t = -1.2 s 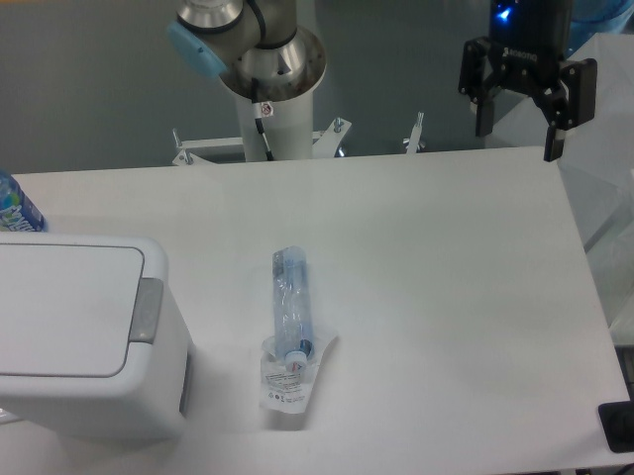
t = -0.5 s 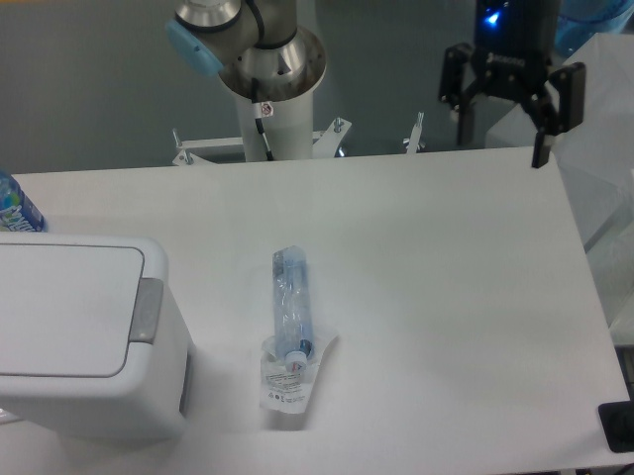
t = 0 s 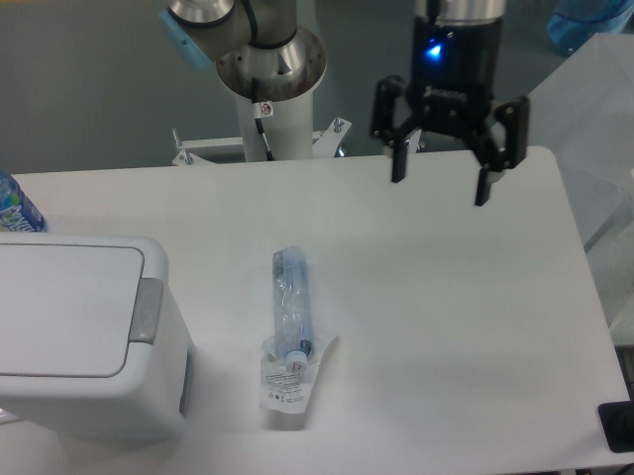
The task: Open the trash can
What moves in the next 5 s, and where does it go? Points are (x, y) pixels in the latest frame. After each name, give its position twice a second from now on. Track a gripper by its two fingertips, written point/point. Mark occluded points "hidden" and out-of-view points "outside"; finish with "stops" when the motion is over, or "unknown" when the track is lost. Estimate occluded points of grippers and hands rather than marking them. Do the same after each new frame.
gripper: (480, 201)/(402, 181) (384, 240)/(304, 220) (304, 299)/(222, 283) (260, 325)/(176, 314) (238, 331)/(157, 319) (233, 330)/(152, 319) (232, 332)/(152, 321) (234, 338)/(154, 327) stops

